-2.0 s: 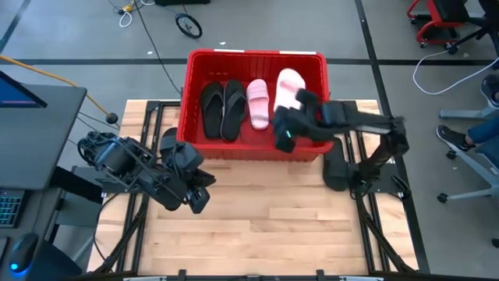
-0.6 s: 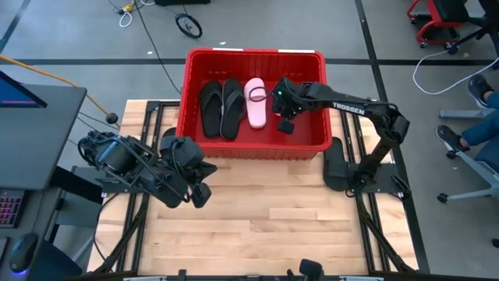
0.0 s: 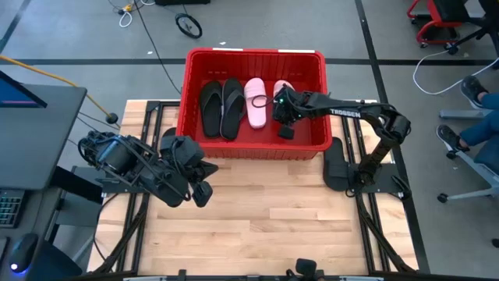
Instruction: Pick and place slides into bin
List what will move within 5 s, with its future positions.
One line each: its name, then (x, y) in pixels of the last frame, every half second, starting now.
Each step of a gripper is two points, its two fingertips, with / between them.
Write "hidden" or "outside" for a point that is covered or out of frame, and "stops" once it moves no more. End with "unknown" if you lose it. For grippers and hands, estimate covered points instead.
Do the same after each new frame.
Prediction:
black slide: (172, 154) (172, 154) (172, 154) (172, 154) (171, 153) (171, 152) (194, 167) (208, 155) (209, 121) (220, 132) (220, 136)
robot's left gripper: (217, 167)/(218, 168) (220, 168)/(220, 169) (212, 195)/(215, 198) (181, 195)/(192, 200) (166, 179)/(175, 185) (173, 174)/(179, 178) (193, 187)/(193, 188) (213, 189)/(213, 189) (225, 132)/(226, 132) (238, 140)/(239, 140) (238, 129)/(239, 129)
robot's right gripper: (280, 119)/(281, 116) (280, 115)/(282, 106) (261, 99)/(265, 91) (260, 128)/(261, 119) (260, 142)/(260, 132) (259, 141)/(261, 132) (259, 141)/(261, 132) (265, 139)/(267, 130) (276, 134)/(278, 126) (305, 139)/(306, 130) (325, 134)/(325, 125)

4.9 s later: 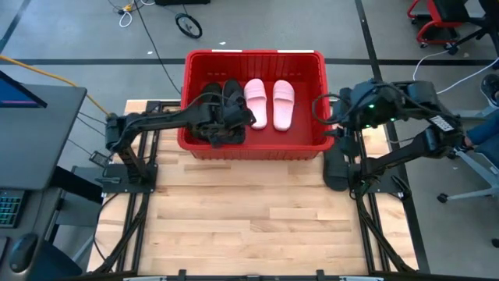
pink slide: (283, 105) (279, 109) (276, 112) stops
black slide: (335, 164) (335, 164) (335, 164) (335, 164) (335, 164) (335, 164) (335, 164) (335, 164) (335, 163) (329, 165) (326, 193)
red plastic bin: (256, 104) (249, 106) (244, 108) stops
robot's left gripper: (240, 132)/(240, 131) (237, 131)/(237, 131) (240, 141)/(241, 141) (238, 141)/(244, 137) (239, 122)/(246, 119) (260, 75)/(267, 75) (256, 77)/(263, 79) (253, 81)/(259, 83) (253, 81)/(259, 84) (255, 84)/(261, 87) (262, 101)/(268, 104)
robot's right gripper: (321, 134)/(321, 125) (332, 133)/(332, 123) (332, 133)/(332, 123) (335, 134)/(334, 125) (345, 136)/(344, 126) (348, 166)/(349, 160) (337, 193)/(336, 187) (335, 188)/(335, 181) (331, 187)/(332, 180) (330, 185)/(330, 185) (330, 204)/(330, 203)

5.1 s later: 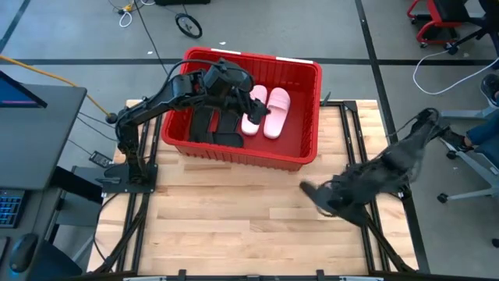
black slide: (326, 200) (307, 176) (301, 174) (300, 167) (294, 155) (288, 143) (282, 140) (274, 142) (267, 144) (260, 148) (260, 148)
robot's left gripper: (265, 108)/(270, 111) (274, 141)/(275, 148) (283, 153)/(282, 167) (289, 151)/(285, 165) (286, 155)/(286, 160) (277, 145)/(278, 150) (263, 127)/(264, 130) (263, 132)/(265, 139) (271, 135)/(275, 146) (287, 112)/(292, 122) (273, 109)/(277, 116)
robot's right gripper: (335, 213)/(335, 212) (334, 202)/(333, 201) (322, 196)/(322, 195) (323, 192)/(323, 192) (323, 189)/(322, 186) (318, 172)/(318, 160) (320, 168)/(321, 155) (320, 168)/(321, 156) (320, 168)/(321, 156) (321, 169)/(323, 157) (332, 187)/(333, 177)

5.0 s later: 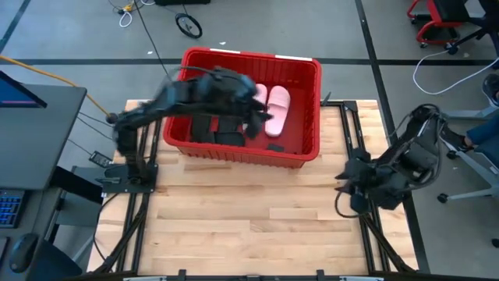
robot's left gripper: (273, 109)/(277, 116) (203, 107)/(207, 115) (167, 101)/(170, 109) (183, 122)/(184, 131) (202, 153)/(199, 162) (184, 151)/(180, 161) (185, 158)/(181, 166) (191, 163)/(187, 171) stops
robot's right gripper: (332, 187)/(333, 177) (332, 187)/(332, 176) (359, 182)/(351, 171) (373, 196)/(362, 186) (363, 205)/(352, 196) (367, 201)/(357, 192) (355, 202)/(345, 193) (354, 205)/(344, 197) stops

